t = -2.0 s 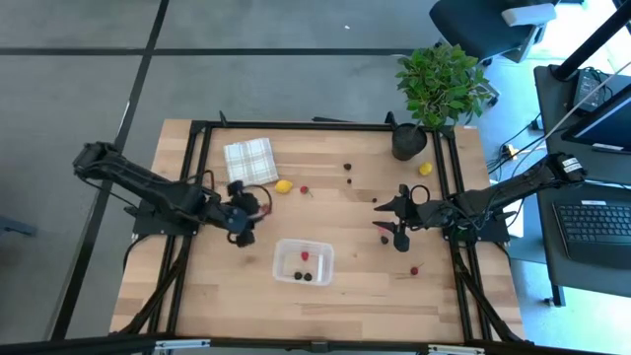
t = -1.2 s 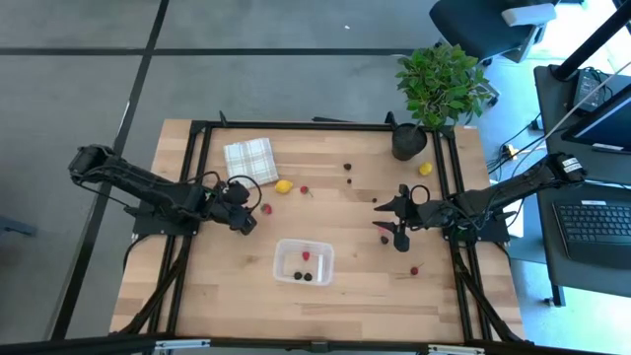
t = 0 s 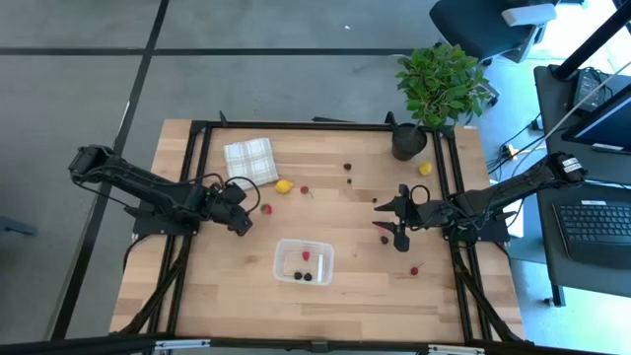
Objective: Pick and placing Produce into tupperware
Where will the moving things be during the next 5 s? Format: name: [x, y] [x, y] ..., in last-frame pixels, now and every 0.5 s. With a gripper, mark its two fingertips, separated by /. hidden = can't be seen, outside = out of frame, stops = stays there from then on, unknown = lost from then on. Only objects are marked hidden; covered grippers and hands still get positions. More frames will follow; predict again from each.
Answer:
pink radish: hidden hidden hidden hidden hidden hidden [285, 242] [293, 258] [294, 261] hidden hidden
robot's left gripper: [239, 203]/[248, 214] [240, 207]/[249, 218] [243, 209]/[252, 219] [243, 212]/[250, 221] [242, 215]/[248, 222] [253, 216]/[256, 220] [287, 235]/[286, 241] [299, 258]/[297, 264] [297, 261]/[295, 267] [302, 262]/[300, 268] [302, 261]/[300, 269]

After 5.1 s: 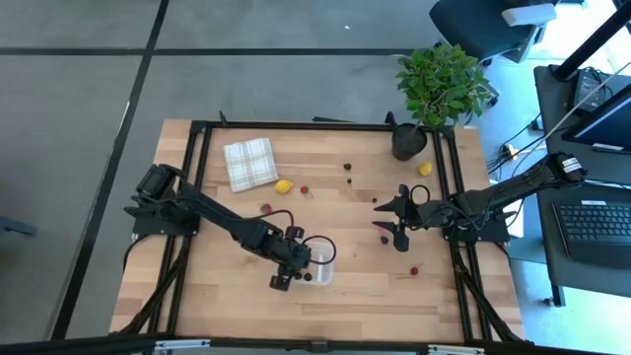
robot's left gripper: [302, 261]/[300, 269] [301, 254]/[296, 270] [268, 232]/[266, 249] [243, 226]/[243, 241] [242, 220]/[244, 235] [241, 221]/[242, 236] [240, 222]/[241, 237] [239, 227]/[240, 237] [239, 230]/[240, 235] [256, 234]/[256, 240] [284, 242]/[283, 249]

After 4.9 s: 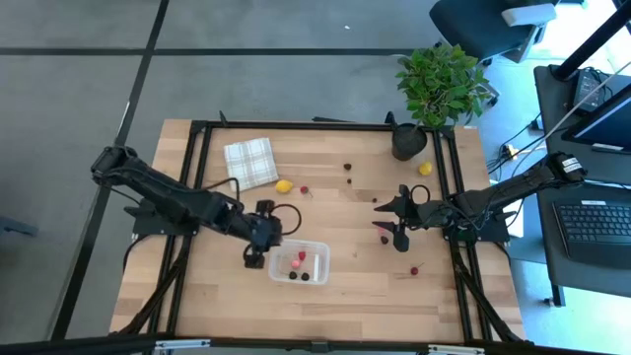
robot's left gripper: [280, 238]/[279, 244] [294, 256]/[291, 262] [293, 257]/[290, 263] [288, 253]/[284, 262] [270, 211]/[269, 219] [256, 201]/[257, 214] [268, 201]/[268, 217] [270, 199]/[268, 214] [270, 203]/[268, 218] [267, 204]/[266, 218] [267, 208]/[266, 215]

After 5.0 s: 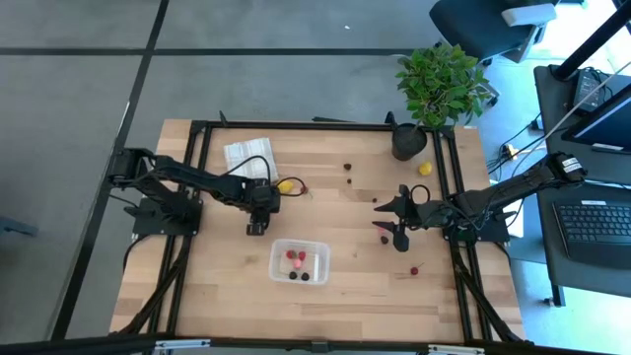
red strawberry: hidden hidden [280, 230] [293, 261] [289, 265] [285, 268] stops
robot's left gripper: [267, 208]/[266, 215] [262, 206]/[262, 213] [287, 226]/[285, 234] [298, 257]/[295, 265] [298, 256]/[295, 266] [299, 254]/[295, 265] [288, 213]/[287, 226] [280, 176]/[283, 195] [274, 164]/[282, 184] [281, 169]/[286, 189] [283, 171]/[287, 191]

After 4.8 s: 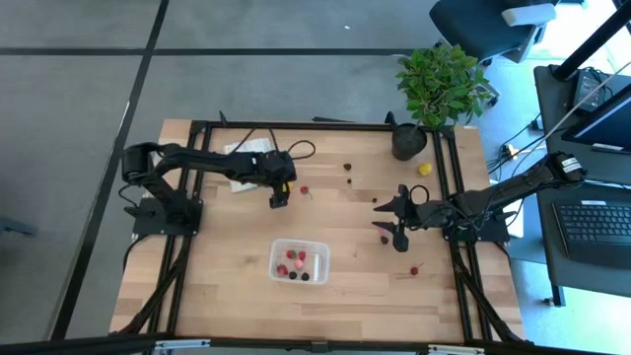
pink radish: [299, 263] [299, 263] [299, 263] [299, 263] [299, 263] [299, 263] [299, 263] [299, 263] [300, 263] [317, 258] [318, 257]
yellow lemon: [285, 185] [284, 184] hidden hidden hidden hidden [283, 245] [292, 254] stops
robot's left gripper: [286, 173]/[289, 193] [279, 175]/[282, 194] [281, 177]/[283, 193] [281, 179]/[283, 191] [282, 181]/[283, 192] [276, 187]/[276, 199] [289, 239]/[283, 253] [294, 247]/[290, 261] [294, 248]/[289, 264] [294, 239]/[288, 256] [294, 195]/[294, 212]

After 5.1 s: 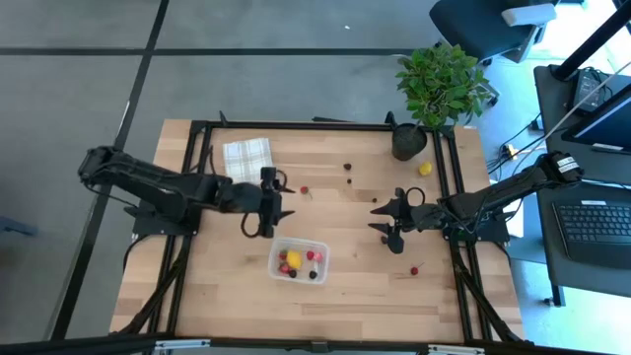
red cherry: [305, 189] [305, 189] [305, 189] [305, 189] [305, 189] [305, 189] [305, 190] [305, 191] hidden [298, 234] [302, 258]
robot's left gripper: [295, 192]/[294, 210] [296, 169]/[296, 185] [293, 163]/[296, 178] [291, 162]/[295, 180] [309, 177]/[307, 194] [307, 184]/[305, 199] [307, 187]/[305, 199] [306, 192]/[306, 197] [304, 186]/[303, 191] [302, 236]/[300, 242] [304, 254]/[300, 262]

